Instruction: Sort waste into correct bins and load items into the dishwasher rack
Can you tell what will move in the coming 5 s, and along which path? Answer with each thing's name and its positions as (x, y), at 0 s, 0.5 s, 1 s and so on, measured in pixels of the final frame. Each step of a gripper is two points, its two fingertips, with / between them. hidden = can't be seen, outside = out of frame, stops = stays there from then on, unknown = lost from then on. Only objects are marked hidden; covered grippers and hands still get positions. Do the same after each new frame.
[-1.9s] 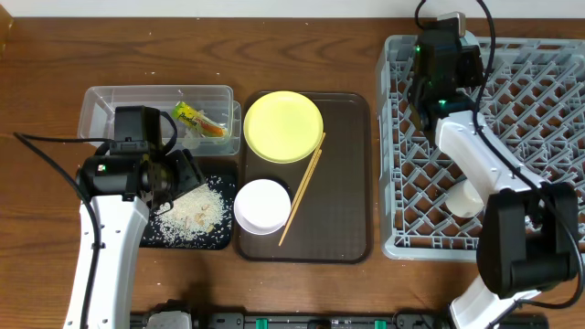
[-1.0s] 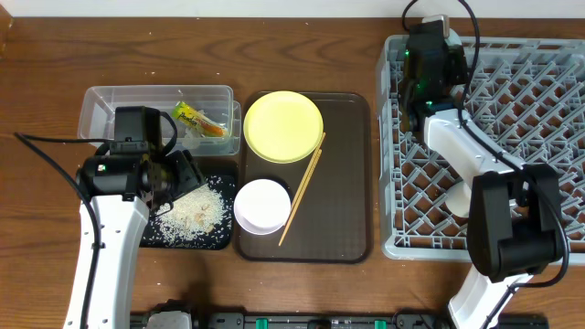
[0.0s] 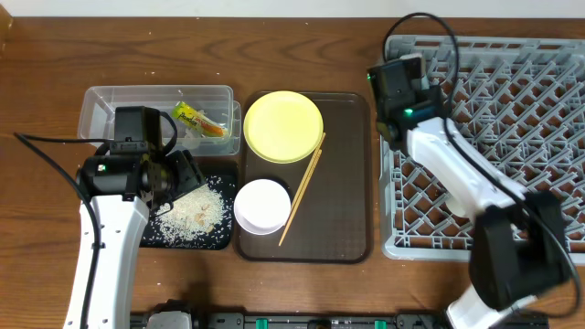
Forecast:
pale pink bowl: (262, 207) (262, 207) (262, 207) (264, 206) (272, 203) (310, 158) (433, 55) (501, 32) (501, 52) (490, 60) (470, 75)
robot's left gripper: (164, 194)/(194, 176) (164, 194)/(194, 175) (155, 201)/(187, 182) stops
robot's right gripper: (410, 98)/(439, 95) (360, 89)/(390, 82) (290, 180)/(312, 168) (285, 205)/(300, 199) (292, 200)/(292, 200) (337, 142)/(337, 142) (484, 47)/(484, 47) (540, 25)/(540, 25) (517, 48)/(517, 48) (505, 55)/(505, 55) (485, 87)/(485, 87)

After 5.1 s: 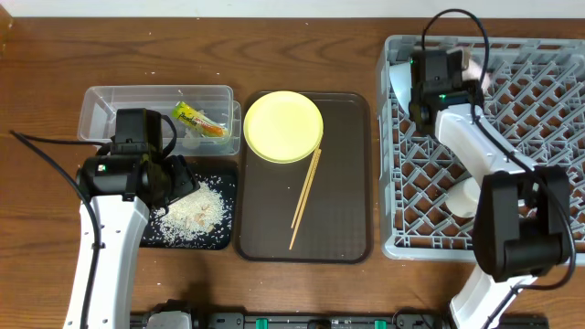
pale pink bowl: (466, 79) hidden hidden hidden (455, 88) stops
yellow plate: (283, 127) (283, 127) (283, 127) (283, 127) (284, 128) (287, 132) (312, 125) (406, 111) (452, 130) (440, 138) (441, 137)
wooden chopstick: (305, 199) (305, 199) (305, 199) (305, 199) (306, 199) (313, 202) (337, 208) stops
wooden chopstick: (307, 180) (307, 180) (307, 180) (307, 180) (308, 181) (314, 184) (334, 187) stops
robot's right gripper: (477, 97)/(480, 96) (449, 103)/(486, 103) (351, 96)/(379, 87) (306, 122)/(330, 114) (317, 131)/(328, 128) (324, 131)/(324, 131) (345, 99)/(345, 99) (481, 87)/(481, 87) (497, 103)/(497, 103) (456, 111)/(492, 102) (421, 111)/(457, 109)

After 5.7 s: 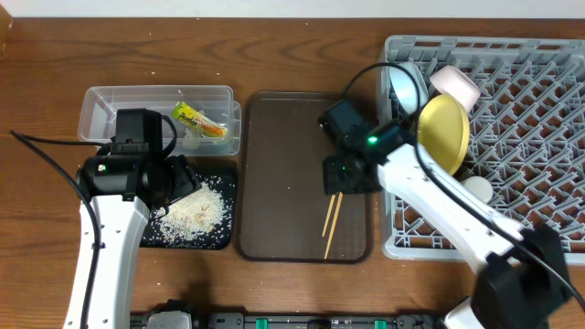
wooden chopstick: (338, 207) (338, 207) (338, 207) (341, 207) (352, 192) (379, 186) (401, 189) (404, 188) (404, 190) stops
robot's right gripper: (330, 184)/(355, 184) (331, 191)/(352, 192) (337, 196)/(354, 198) (342, 194)/(343, 194) (345, 189)/(345, 189) (378, 168)/(378, 168) (406, 176)/(406, 176) (392, 164)/(409, 164) (348, 130)/(371, 126) (327, 167)/(350, 167) (335, 180)/(341, 180)

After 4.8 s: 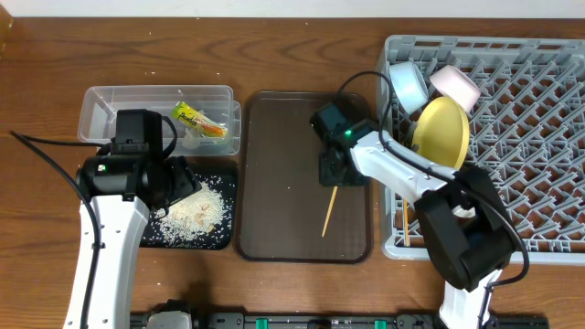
wooden chopstick: (336, 187) (346, 185) (386, 166) (391, 174) (396, 181) stops
robot's left gripper: (151, 203)/(186, 183) (151, 203)/(186, 183) (151, 203)/(186, 183) (151, 204)/(186, 183) (160, 197)/(199, 180) (173, 210)/(217, 201) (153, 231)/(203, 222) stops
robot's right gripper: (329, 179)/(346, 179) (338, 182)/(338, 182) (389, 152)/(389, 152) (401, 160)/(410, 161) (389, 150)/(417, 151) (413, 166)/(451, 167) (421, 197)/(472, 198) (422, 211)/(473, 213) (425, 201)/(477, 203) (437, 179)/(491, 176) (432, 185)/(483, 184)

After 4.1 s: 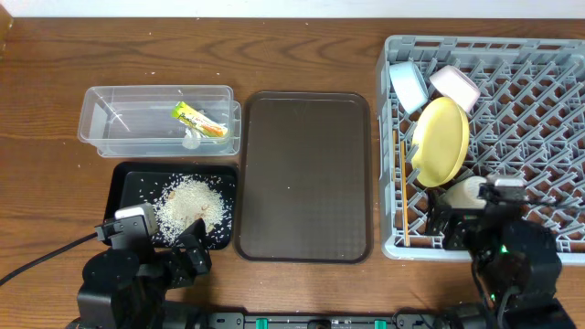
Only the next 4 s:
robot's left gripper: (152, 234)/(201, 223) (152, 234)/(201, 223) (152, 234)/(201, 223) (152, 234)/(201, 223) (152, 234)/(201, 223) (152, 234)/(200, 222) (161, 200)/(204, 191) (163, 189)/(208, 185) (163, 189)/(209, 185)
robot's right gripper: (430, 189)/(482, 190) (437, 180)/(491, 177) (431, 187)/(482, 186) stops

